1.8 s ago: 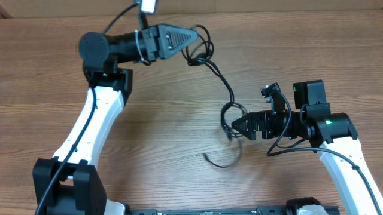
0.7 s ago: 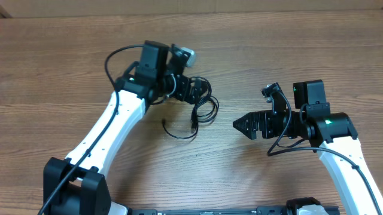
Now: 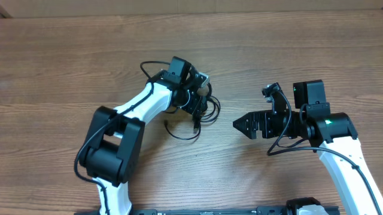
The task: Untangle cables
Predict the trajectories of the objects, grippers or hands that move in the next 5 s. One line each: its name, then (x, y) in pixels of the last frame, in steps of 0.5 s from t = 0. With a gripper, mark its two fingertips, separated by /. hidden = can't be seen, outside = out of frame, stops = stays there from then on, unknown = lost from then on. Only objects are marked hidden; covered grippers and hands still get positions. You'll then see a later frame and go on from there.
tangled black cables: (200, 110) (197, 110) (208, 100) (226, 106) (236, 112) (240, 123) (236, 130) (229, 134) (227, 137) (229, 127) (230, 117)
robot's left gripper: (193, 102)/(206, 109) (199, 108)/(199, 108) (215, 91)/(215, 91) (238, 88)/(238, 89) (248, 100)/(249, 101) (221, 81)/(239, 92) (216, 91)/(225, 113) (227, 96)/(220, 128) (237, 121)/(235, 125) (230, 97)/(230, 97) (232, 94)/(232, 94)
robot's right gripper: (236, 124)/(257, 120) (236, 125)/(257, 120) (236, 116)/(257, 119) (240, 113)/(263, 118) (237, 115)/(249, 108) (245, 123)/(245, 123) (240, 130)/(240, 130) (234, 135)/(234, 135) (233, 136)/(233, 136) (232, 133)/(248, 125) (227, 114)/(236, 110)

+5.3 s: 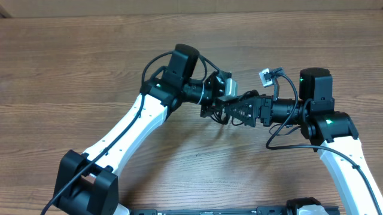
tangled black cables: (230, 111) (232, 111) (235, 107) (235, 109) (232, 107) (234, 108) (232, 107) (218, 96) (213, 97) (223, 106) (223, 98)
robot's left gripper: (242, 103)/(242, 103) (245, 103)/(244, 103) (244, 100)/(244, 100) (244, 102)/(244, 103) (232, 93)/(232, 93) (233, 85)/(233, 85) (232, 80)/(232, 81) (226, 75)/(226, 76) (199, 89)/(199, 89) (209, 86)/(210, 87) (215, 61)/(215, 62)
robot's right gripper: (227, 109)/(237, 105) (231, 108)/(241, 107) (238, 107)/(252, 111) (253, 102)/(256, 103) (258, 109)/(258, 109) (265, 123)/(265, 123) (250, 120)/(250, 120) (230, 106)/(230, 106) (230, 93)/(230, 93) (269, 110)/(269, 110) (270, 115)/(289, 127)

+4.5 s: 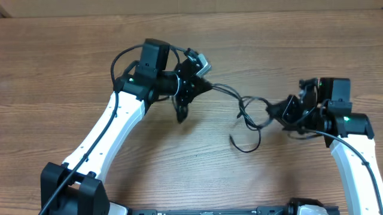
tangled black cables: (223, 106) (223, 98) (218, 95) (195, 116) (186, 125) (187, 125) (198, 107) (229, 112) (243, 116) (236, 103) (224, 89)
robot's left gripper: (209, 86)/(210, 87) (215, 61)/(215, 62) (213, 66)/(213, 66) (190, 70)/(207, 77) (182, 106)/(189, 132) (190, 126)/(190, 134) (207, 103)/(208, 103) (249, 94)/(249, 94) (259, 106)/(259, 106) (240, 84)/(240, 85) (205, 54)/(205, 54)
robot's right gripper: (269, 110)/(269, 110) (270, 115)/(289, 127) (268, 114)/(292, 130) (268, 114)/(292, 129) (268, 114)/(292, 129) (268, 114)/(292, 129) (253, 117)/(273, 126) (255, 112)/(275, 121) (276, 103)/(297, 123) (281, 110)/(303, 131) (279, 113)/(302, 134)

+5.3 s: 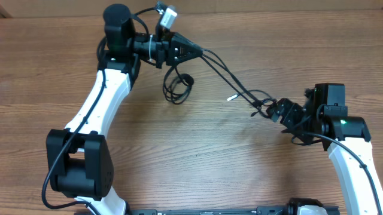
tangled black cables: (214, 85) (202, 90) (199, 100) (194, 111) (192, 116) (192, 118) (190, 119) (190, 120) (194, 123) (195, 123) (198, 122)
robot's left gripper: (200, 51)/(200, 51) (192, 47)/(192, 47) (189, 53)/(189, 53) (166, 79)/(173, 80) (205, 83)/(213, 104) (232, 110)/(232, 127) (225, 116)/(225, 116) (216, 126)/(216, 126) (222, 132)/(222, 132) (221, 134)/(221, 134) (230, 130)/(230, 130)
robot's right gripper: (270, 113)/(291, 127) (249, 117)/(249, 117) (247, 116)/(247, 115) (248, 111)/(248, 111) (254, 108)/(254, 108) (253, 107)/(253, 107) (249, 108)/(260, 109) (253, 114)/(270, 106) (250, 118)/(263, 102) (248, 119)/(261, 102) (254, 124)/(257, 122)

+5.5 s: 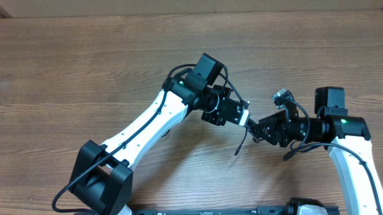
tangled black cables: (200, 121) (203, 117) (206, 113) (207, 110) (208, 107) (209, 105) (209, 105) (209, 106) (211, 107) (212, 109) (203, 103)
robot's left gripper: (239, 114)/(239, 114) (246, 107)/(246, 107) (250, 108)/(250, 108) (231, 102)/(231, 102) (221, 94)/(221, 94) (247, 104)/(247, 104) (247, 98)/(247, 98) (245, 95)/(245, 96) (251, 101)/(251, 102) (252, 101)/(252, 102) (224, 77)/(224, 77)
robot's right gripper: (252, 129)/(259, 123) (252, 131)/(258, 125) (256, 128)/(257, 128) (259, 110)/(259, 110) (254, 111)/(274, 117) (251, 102)/(264, 112) (260, 102)/(277, 118) (256, 100)/(272, 113) (261, 99)/(279, 114) (262, 101)/(281, 117) (268, 110)/(290, 127)

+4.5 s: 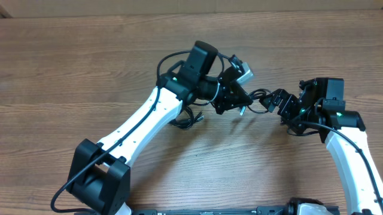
tangled black cables: (212, 109) (203, 103) (197, 93) (210, 83) (215, 83) (200, 92) (195, 93) (191, 91) (191, 91) (193, 90) (201, 88)
robot's left gripper: (252, 101)/(252, 102) (224, 77)/(224, 77) (206, 60)/(206, 60) (250, 40)/(250, 41) (173, 53)/(173, 53) (131, 68)/(160, 69) (192, 74)/(204, 100) (220, 93)/(222, 117) (223, 102)/(225, 123) (224, 110)/(225, 119) (231, 98)/(231, 98)
robot's right gripper: (262, 101)/(281, 117) (268, 110)/(290, 127) (271, 114)/(293, 131) (249, 116)/(266, 121) (248, 117)/(265, 121) (248, 118)/(266, 122) (250, 118)/(268, 123) (250, 118)/(268, 123) (250, 119)/(268, 123) (250, 119)/(268, 123) (249, 117)/(265, 126)

